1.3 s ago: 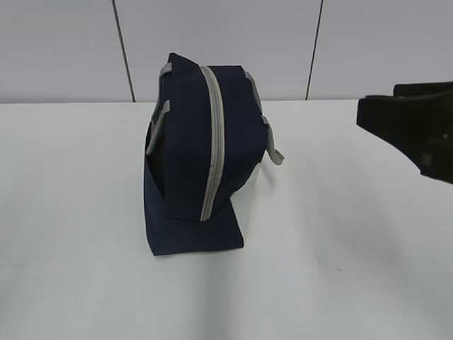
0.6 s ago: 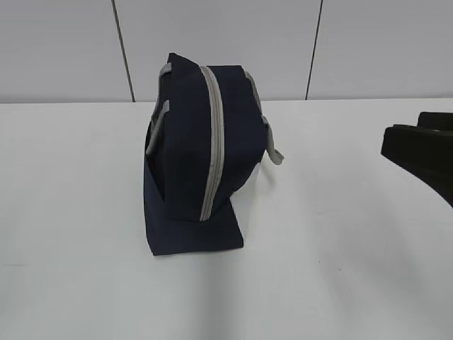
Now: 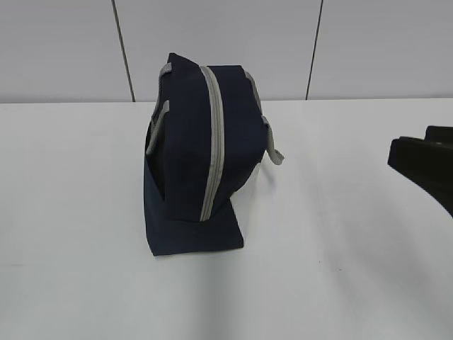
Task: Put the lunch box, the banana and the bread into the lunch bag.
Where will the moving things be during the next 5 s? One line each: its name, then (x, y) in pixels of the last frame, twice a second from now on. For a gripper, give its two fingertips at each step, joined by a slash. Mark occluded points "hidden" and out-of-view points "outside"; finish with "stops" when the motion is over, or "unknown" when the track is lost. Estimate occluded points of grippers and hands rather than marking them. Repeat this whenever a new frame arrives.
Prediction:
robot's right gripper: (389, 154)/(420, 140) (402, 153)/(438, 138) (383, 169)/(424, 150) (413, 178)/outside (419, 163)/outside outside outside stops

